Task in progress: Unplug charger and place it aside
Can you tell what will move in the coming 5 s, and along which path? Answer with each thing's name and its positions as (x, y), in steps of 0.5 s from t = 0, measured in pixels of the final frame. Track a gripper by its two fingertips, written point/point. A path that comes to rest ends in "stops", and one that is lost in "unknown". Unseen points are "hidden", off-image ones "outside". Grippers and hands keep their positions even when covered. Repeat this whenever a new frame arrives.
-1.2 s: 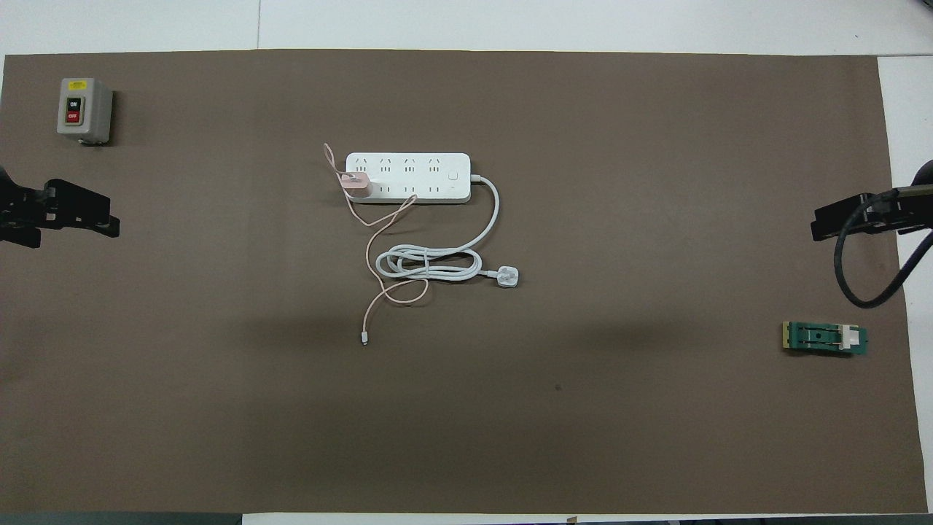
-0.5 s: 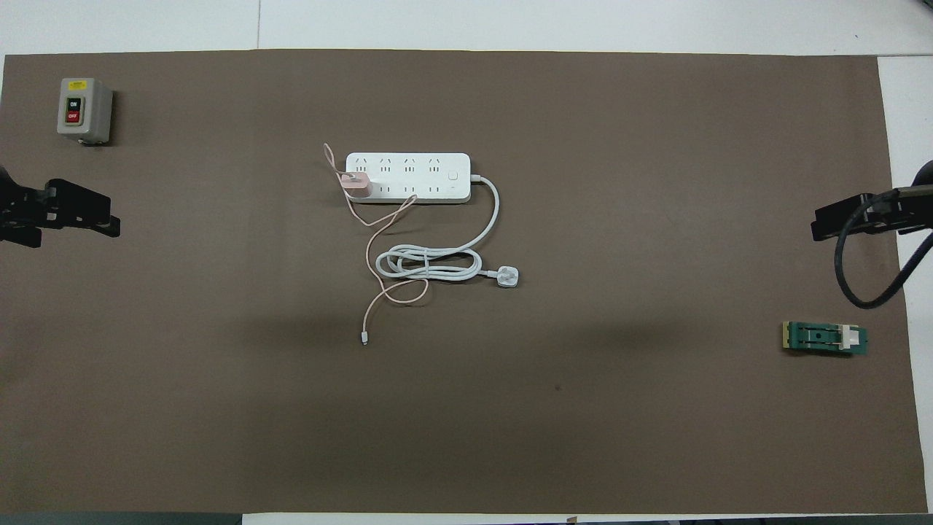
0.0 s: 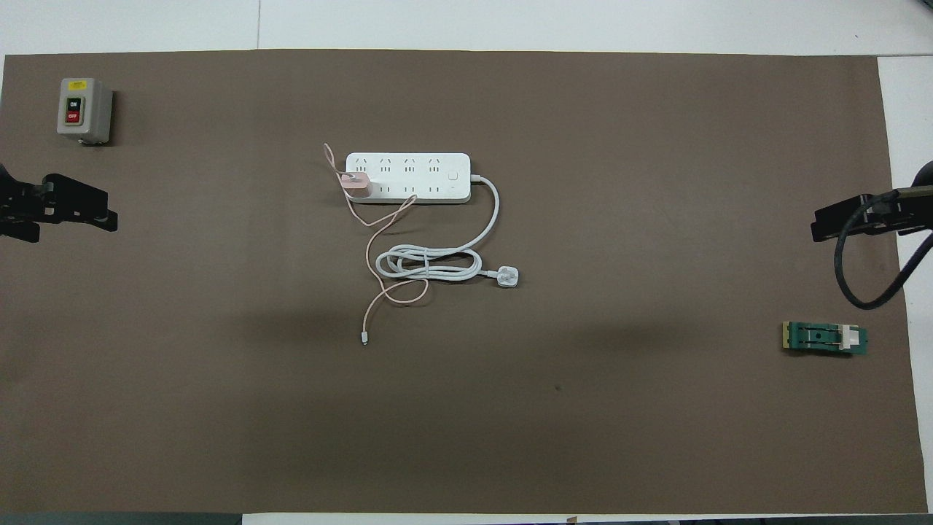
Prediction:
pink charger with cable: (354, 182) (354, 182) (354, 182) (354, 182) (354, 182) (354, 182) (354, 182) (354, 182) (354, 182) (327, 172) (230, 169)
robot's left gripper: (109, 222)/(36, 233) (102, 214)/(31, 239) (172, 192)/(118, 239) (234, 145)/(214, 199) (305, 125)/(302, 177) (340, 146)/(337, 196) (350, 156)/(347, 206) (357, 172)/(356, 198) (357, 177)/(356, 193) (354, 174)/(353, 191) (212, 158)/(208, 177)
robot's right gripper: (898, 225)/(818, 231) (805, 236)/(733, 222) (645, 234)/(595, 196) (533, 233)/(504, 184) (474, 220)/(461, 170) (453, 209)/(444, 161) (454, 201)/(445, 153) stops

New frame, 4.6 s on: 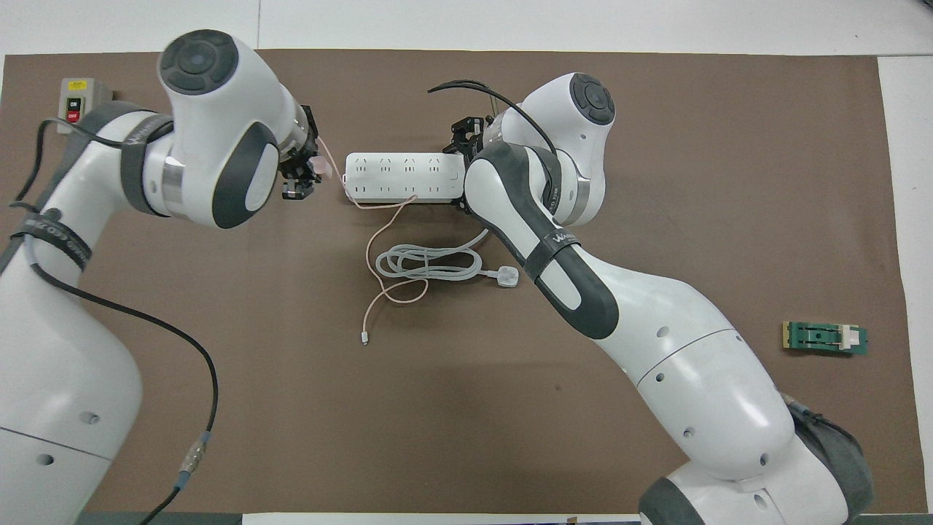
pink charger with cable: (316, 168) (200, 169) (76, 186) (89, 194) (146, 192) (166, 191) stops
robot's left gripper: (333, 165)/(332, 182) (170, 163)/(164, 182) (88, 184)/(76, 201) (103, 191)/(89, 205) (127, 174)/(83, 214) (130, 182)/(76, 213) (102, 197)/(37, 221) (100, 229)/(26, 243) (118, 259)/(44, 270) (115, 258)/(42, 267) (114, 248)/(41, 255)
robot's right gripper: (454, 201)/(447, 155) (456, 202)/(447, 154) (471, 179)/(460, 126) (558, 170)/(526, 117) (716, 149)/(656, 123) (797, 125)/(724, 127) (885, 177)/(806, 185) (904, 221)/(827, 232) (894, 216)/(816, 226) stops

